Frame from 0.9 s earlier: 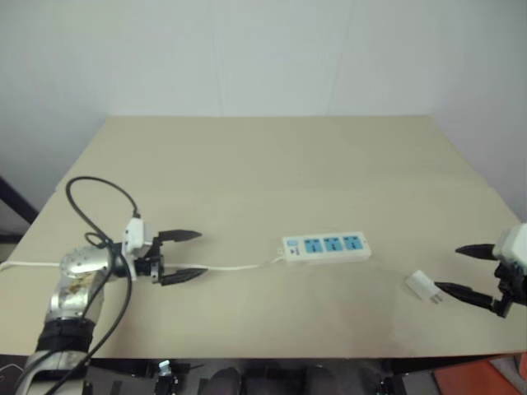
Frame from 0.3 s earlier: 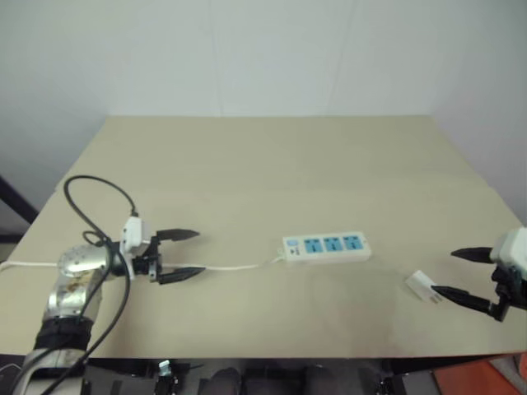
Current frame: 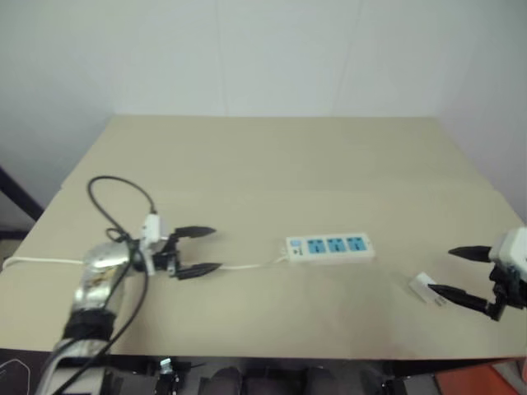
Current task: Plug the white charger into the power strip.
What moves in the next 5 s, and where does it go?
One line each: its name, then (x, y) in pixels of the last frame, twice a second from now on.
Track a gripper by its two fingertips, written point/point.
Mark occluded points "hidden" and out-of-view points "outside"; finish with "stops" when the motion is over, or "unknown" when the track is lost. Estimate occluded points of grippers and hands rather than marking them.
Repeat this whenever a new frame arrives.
white power strip: (329, 248) (329, 248) (329, 248) (329, 248) (329, 248) (324, 259) (316, 268) stops
white charger: (424, 286) (424, 286) (424, 286) (424, 286) (424, 286) (424, 286) (422, 285) (421, 284) (421, 284) (422, 282) (379, 241)
left gripper: (217, 230)/(222, 264) (267, 233)/(269, 267) (290, 234)/(293, 266) (293, 235)/(298, 265) (295, 236)/(303, 263) (292, 243)/(298, 271) (283, 249)/(287, 280) stops
right gripper: (448, 252)/(427, 285) (429, 242)/(405, 276) (419, 243)/(393, 275) (419, 242)/(393, 274) (419, 242)/(393, 274) (429, 235)/(403, 262) (428, 245)/(404, 269) (418, 258)/(397, 280) (416, 262)/(395, 282) (414, 266)/(400, 280) (369, 227)/(360, 238)

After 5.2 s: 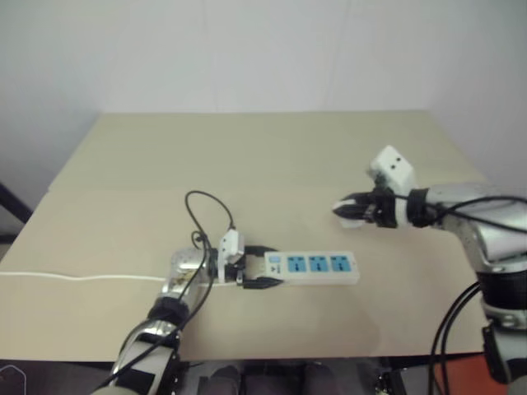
white charger: (349, 214) (308, 214) (294, 231) (289, 241) (288, 248) (291, 250) (291, 251) stops
right gripper: (339, 201)/(332, 211) (300, 199)/(296, 210) (286, 216)/(283, 228) (281, 226)/(279, 239) (279, 234)/(277, 247) (282, 237)/(281, 250) (283, 238)/(281, 251) (284, 241)/(282, 254) (283, 242)/(281, 256) (284, 241)/(281, 258) (288, 239)/(285, 262)

